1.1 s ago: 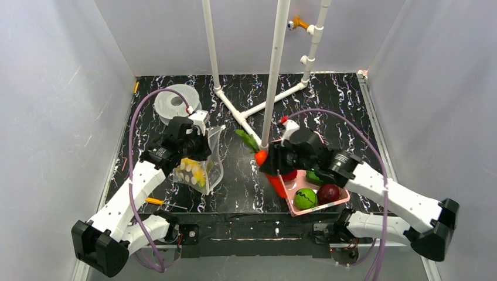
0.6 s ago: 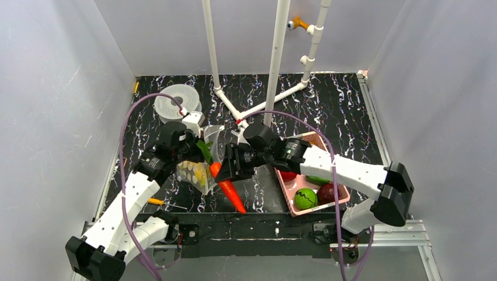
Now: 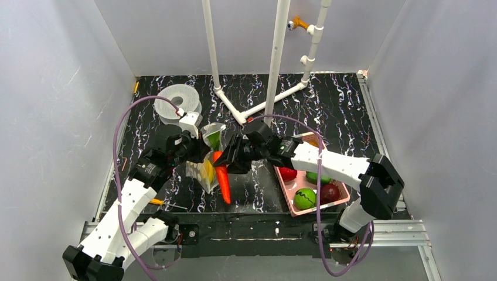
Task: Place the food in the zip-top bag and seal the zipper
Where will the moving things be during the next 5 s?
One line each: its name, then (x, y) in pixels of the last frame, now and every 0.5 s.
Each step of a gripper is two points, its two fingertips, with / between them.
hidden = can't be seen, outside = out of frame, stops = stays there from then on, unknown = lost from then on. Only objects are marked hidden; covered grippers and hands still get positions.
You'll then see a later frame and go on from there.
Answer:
orange toy carrot with green leaves: (221, 169) (220, 166) (226, 168) (229, 191) (230, 200) (229, 199) (225, 191) (216, 172) (214, 158) (214, 153) (215, 160)
yellow toy food: (207, 170) (209, 167) (211, 167) (204, 169) (200, 170) (199, 169) (203, 167) (204, 167) (206, 162) (207, 160) (206, 164)
robot's right gripper: (214, 165)/(223, 171) (212, 157)/(222, 161) (215, 156)/(231, 157) (219, 157)/(237, 154) (245, 188)/(262, 178) (240, 217)/(248, 203) (242, 208)/(246, 200) (226, 201)/(232, 197) (210, 179)/(217, 180) (209, 161)/(215, 163) (206, 160)/(221, 158)

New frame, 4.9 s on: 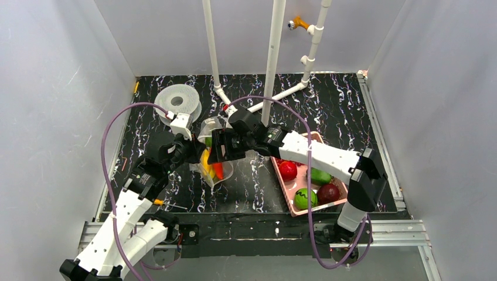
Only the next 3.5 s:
round red toy fruit: (287, 171) (287, 171) (287, 171) (287, 171) (288, 171) (292, 163) (265, 164) (236, 171)
robot's right gripper: (208, 161)/(223, 159) (230, 167)/(244, 162) (288, 162)/(310, 165) (284, 163)/(301, 174) (281, 165)/(293, 176) (288, 159)/(301, 167) (244, 171)/(258, 162) (209, 184)/(222, 172)

